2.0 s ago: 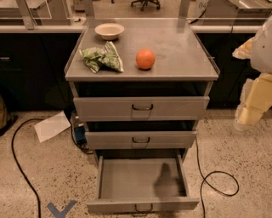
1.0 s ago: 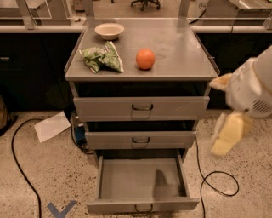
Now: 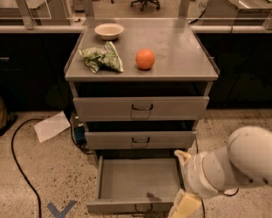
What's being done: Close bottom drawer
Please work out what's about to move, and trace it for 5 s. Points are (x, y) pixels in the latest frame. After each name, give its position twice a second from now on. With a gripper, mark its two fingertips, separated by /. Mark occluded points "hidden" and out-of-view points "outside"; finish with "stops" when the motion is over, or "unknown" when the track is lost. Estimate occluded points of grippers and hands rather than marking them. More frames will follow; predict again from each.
white gripper with yellow fingers: (175, 152)/(172, 216) (166, 175)/(164, 216) (161, 187)/(159, 216) (159, 186)/(158, 216) (156, 180)/(155, 216) (154, 174)/(154, 216) (156, 174)/(155, 216) (158, 182)/(158, 216) (160, 192)/(160, 216) (159, 194)/(159, 216) (159, 197)/(159, 216)

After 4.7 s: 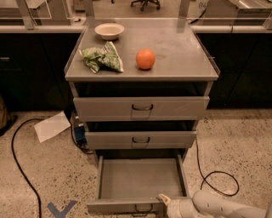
grey drawer with black handle: (142, 184) (142, 184) (142, 184) (142, 183) (141, 180) (141, 176) (141, 171) (140, 165) (140, 164) (140, 163) (140, 159)
white gripper with yellow fingers: (159, 195)/(159, 216) (158, 199)/(158, 216) (157, 202)/(158, 216) (156, 205)/(157, 216) (157, 201)/(157, 216) (158, 197)/(158, 216) (157, 188)/(157, 215) (157, 179)/(157, 212) (155, 179)/(156, 211) (153, 178)/(154, 208) (153, 174)/(154, 204)

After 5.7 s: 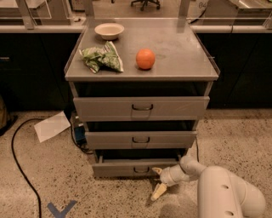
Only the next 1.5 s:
white gripper with yellow fingers: (153, 169)/(153, 199) (153, 167)/(154, 195) (154, 165)/(155, 191) (155, 163)/(156, 189)

